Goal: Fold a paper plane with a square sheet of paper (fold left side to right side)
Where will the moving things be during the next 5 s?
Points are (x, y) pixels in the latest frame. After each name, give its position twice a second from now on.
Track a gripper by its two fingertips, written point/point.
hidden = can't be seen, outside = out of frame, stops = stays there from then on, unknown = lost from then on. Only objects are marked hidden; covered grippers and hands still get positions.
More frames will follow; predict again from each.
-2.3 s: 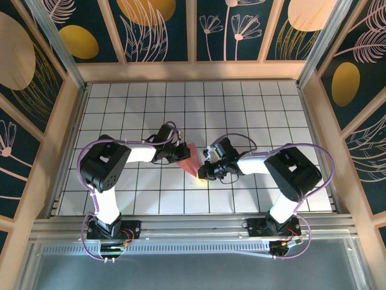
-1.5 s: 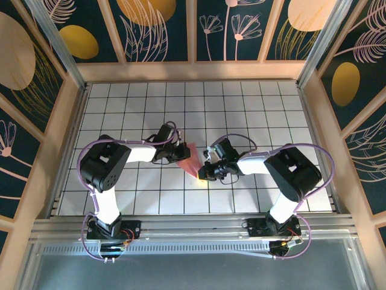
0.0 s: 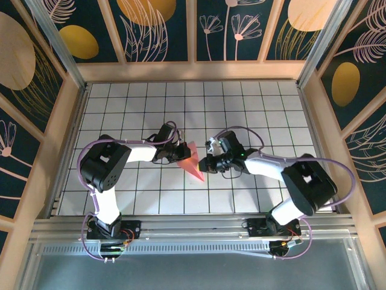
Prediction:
robot's left gripper: (189, 156)/(189, 156) (189, 156)/(189, 156) (189, 155)/(190, 155) (189, 151)/(190, 151) (194, 160)/(194, 160) (192, 158)/(192, 158) (185, 152)/(186, 152) (179, 146)/(179, 146) (175, 141)/(175, 141) (191, 152)/(191, 152) (189, 153)/(189, 153)

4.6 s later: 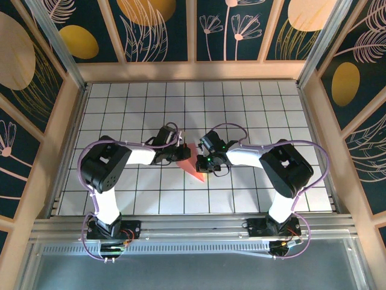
robot's left gripper: (190, 154)/(190, 154) (189, 153)/(189, 153) (189, 153)/(189, 153) (189, 153)/(189, 153) (189, 153)/(189, 153) (189, 153)/(189, 153) (189, 153)/(189, 153) (189, 153)/(189, 153) (188, 149)/(191, 148) (169, 142)/(175, 140) (164, 145)/(172, 142)
robot's right gripper: (199, 172)/(199, 172) (198, 170)/(198, 170) (190, 161)/(191, 161) (190, 164)/(190, 164) (191, 166)/(191, 166) (193, 170)/(194, 170) (197, 173)/(197, 173) (200, 179)/(201, 179) (202, 172)/(208, 172) (192, 159)/(198, 159) (194, 156)/(195, 156)

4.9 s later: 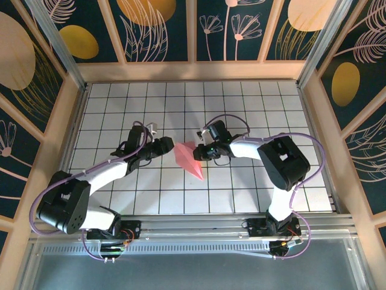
pink folded paper: (188, 158) (189, 150) (190, 143) (189, 138) (189, 137) (189, 136) (193, 130) (206, 147) (206, 148) stops
robot's left gripper: (165, 146)/(172, 143) (169, 139)/(175, 134) (185, 134)/(187, 132) (185, 131)/(185, 131) (186, 130)/(186, 130) (187, 130)/(187, 129) (164, 127)/(172, 124) (132, 133)/(146, 127) (135, 137)/(149, 132) (169, 146)/(179, 142) (191, 146)/(197, 142)
robot's right gripper: (194, 157)/(194, 157) (198, 143)/(198, 143) (195, 140)/(195, 140) (198, 138)/(201, 138) (195, 151)/(202, 153) (193, 144)/(195, 144) (200, 137)/(200, 137) (207, 153)/(208, 153) (198, 158)/(210, 152) (213, 145)/(233, 146) (225, 141)/(240, 146)

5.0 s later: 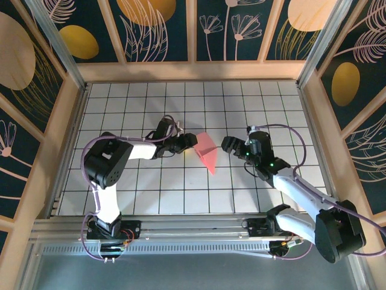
pink folded paper: (206, 151) (201, 155) (192, 161) (192, 165) (194, 167) (195, 166) (197, 165) (198, 165) (199, 166) (201, 166) (203, 163)
robot's left gripper: (190, 146)/(197, 142) (194, 145)/(194, 145) (185, 152)/(185, 152) (185, 154)/(185, 154) (184, 156)/(184, 156) (176, 151)/(182, 153) (189, 168)/(198, 174) (198, 171)/(208, 179) (193, 172)/(200, 178) (197, 175)/(197, 175) (199, 176)/(199, 176)
robot's right gripper: (225, 141)/(240, 146) (223, 144)/(235, 148) (206, 157)/(216, 156) (196, 164)/(201, 162) (195, 154)/(198, 152) (199, 149)/(200, 149) (204, 151)/(204, 151) (205, 150)/(205, 150) (205, 150)/(205, 150) (207, 150)/(207, 150) (232, 139)/(240, 143)

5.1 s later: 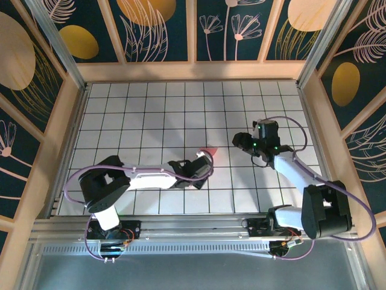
robot's left gripper: (199, 174)/(199, 174) (202, 171)/(202, 171) (202, 171)/(202, 171) (202, 169)/(202, 169) (203, 170)/(203, 170) (203, 170)/(203, 170) (198, 167)/(200, 164) (200, 165)/(201, 164) stops
robot's right gripper: (234, 140)/(242, 144) (225, 149)/(233, 152) (211, 154)/(218, 157) (207, 155)/(214, 158) (204, 155)/(210, 158) (204, 157)/(210, 159) (204, 157)/(209, 159) (204, 157)/(209, 159) (204, 157)/(210, 159) (206, 156)/(212, 159) (205, 150)/(206, 150)

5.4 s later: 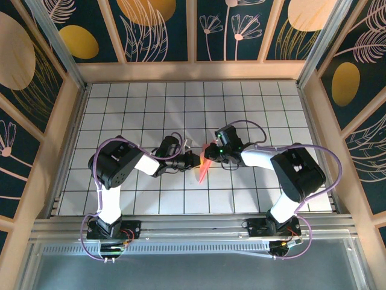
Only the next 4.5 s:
robot's left gripper: (202, 163)/(202, 163) (202, 163)/(204, 162) (203, 162)/(203, 162) (203, 162)/(203, 162) (202, 161)/(202, 161) (202, 161)/(202, 161) (202, 161)/(202, 161) (202, 161)/(203, 161) (196, 157)/(196, 157) (208, 168)/(208, 168)

